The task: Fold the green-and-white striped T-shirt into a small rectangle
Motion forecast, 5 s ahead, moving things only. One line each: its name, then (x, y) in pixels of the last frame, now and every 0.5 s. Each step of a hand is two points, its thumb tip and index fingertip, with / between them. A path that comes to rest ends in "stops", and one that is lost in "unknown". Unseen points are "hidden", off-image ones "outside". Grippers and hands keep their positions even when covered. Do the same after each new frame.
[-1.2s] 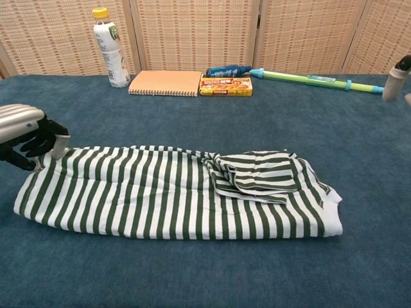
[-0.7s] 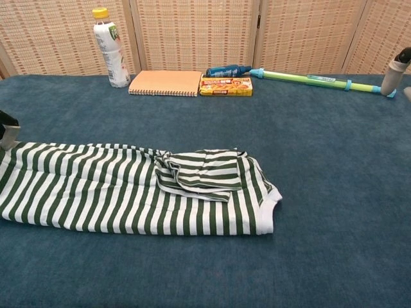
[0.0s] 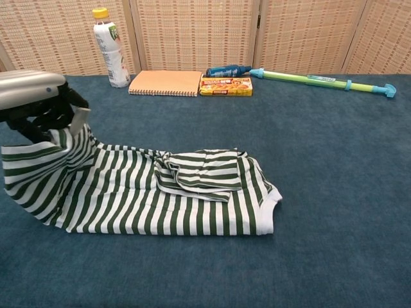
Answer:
green-and-white striped T-shirt: (137, 185) (170, 185) (185, 185) (192, 185) (195, 186) (201, 185) (205, 186) stops
left robot hand: (55, 141)/(73, 133) (119, 131)/(136, 123) (183, 139)/(200, 133) (221, 151)/(235, 143) (234, 161)/(247, 153) (252, 166)/(272, 145) (250, 164)/(291, 105) (235, 159)/(274, 103) (231, 162)/(268, 109) (227, 142)/(258, 84) (200, 119)/(222, 57)

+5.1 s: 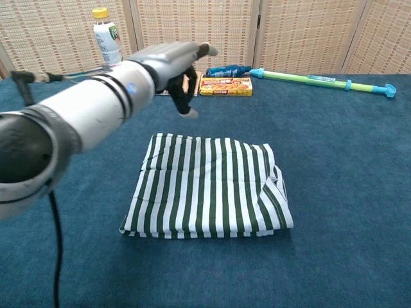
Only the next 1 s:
left robot hand: (195, 115)/(215, 52) (88, 121)/(107, 55) outside

